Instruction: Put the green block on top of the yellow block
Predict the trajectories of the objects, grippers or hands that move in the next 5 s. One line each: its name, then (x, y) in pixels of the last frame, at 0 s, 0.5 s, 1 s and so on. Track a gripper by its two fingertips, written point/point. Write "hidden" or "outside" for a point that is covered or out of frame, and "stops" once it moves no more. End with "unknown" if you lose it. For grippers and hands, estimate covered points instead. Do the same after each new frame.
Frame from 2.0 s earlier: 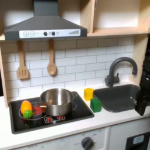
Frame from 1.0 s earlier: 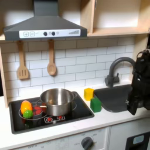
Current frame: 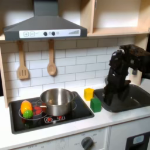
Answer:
gripper: (109, 104)/(119, 100) (98, 93)/(109, 89) (92, 83)/(99, 80) (89, 73)/(90, 73) (83, 64)/(83, 64) (78, 58)/(78, 58) (74, 52)/(74, 52) (67, 48)/(67, 48) (63, 44)/(63, 44) (61, 41)/(61, 41) (57, 38)/(57, 38)

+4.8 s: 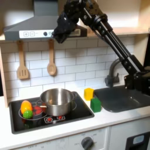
gripper: (58, 39)/(58, 39) (56, 38)/(56, 38) (54, 37)/(54, 37) (54, 37)/(54, 37) (54, 37)/(54, 37) (64, 45)/(64, 45) (75, 55)/(75, 55) (82, 64)/(82, 64) (83, 72)/(83, 72) (83, 81)/(83, 81) (88, 86)/(88, 86)

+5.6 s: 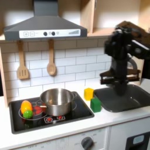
gripper: (120, 93)/(120, 93) (126, 102)/(127, 102) (121, 104)/(132, 102) (117, 104)/(135, 102) (117, 104)/(135, 102) (102, 105)/(120, 105) (100, 104)/(119, 103) (103, 103)/(121, 102) (102, 101)/(120, 100) stops

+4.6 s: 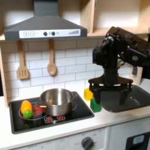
gripper: (102, 101)/(120, 100) (102, 101)/(120, 101) (99, 103)/(117, 102) (95, 107)/(111, 105) (89, 111)/(104, 109) (88, 112)/(102, 110) (93, 113)/(108, 111) (91, 108)/(105, 108) (93, 101)/(106, 100) (95, 99)/(107, 97) (93, 102)/(105, 100)

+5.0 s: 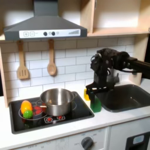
green block: (96, 105) (96, 105) (96, 105) (96, 105) (96, 105) (96, 105) (96, 105) (95, 106) (96, 107) (93, 105) (92, 99)
gripper: (93, 102)/(105, 100) (92, 104)/(105, 103) (94, 104)/(106, 103) (94, 104)/(106, 103) (90, 106)/(102, 105) (89, 105)/(101, 104) (88, 108)/(99, 105) (87, 109)/(94, 108) (89, 110)/(95, 109) (86, 106)/(93, 105) (87, 101)/(93, 100)

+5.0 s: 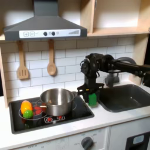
green block: (92, 99) (92, 93) (92, 88) (91, 89) (90, 88) (90, 84) (92, 83) (91, 85) (89, 85) (90, 90) (96, 104)
yellow block: (89, 94) (89, 94) (89, 94) (89, 93) (88, 93) (88, 92) (88, 92) (88, 92) (87, 91) stops
gripper: (87, 101)/(93, 100) (86, 93)/(92, 91) (87, 89)/(92, 88) (85, 90)/(91, 89) (84, 90)/(90, 89) (84, 85)/(90, 84) (86, 83)/(92, 82) (85, 85)/(90, 84) (83, 85)/(89, 84) (80, 86)/(90, 84) (79, 86)/(90, 84)

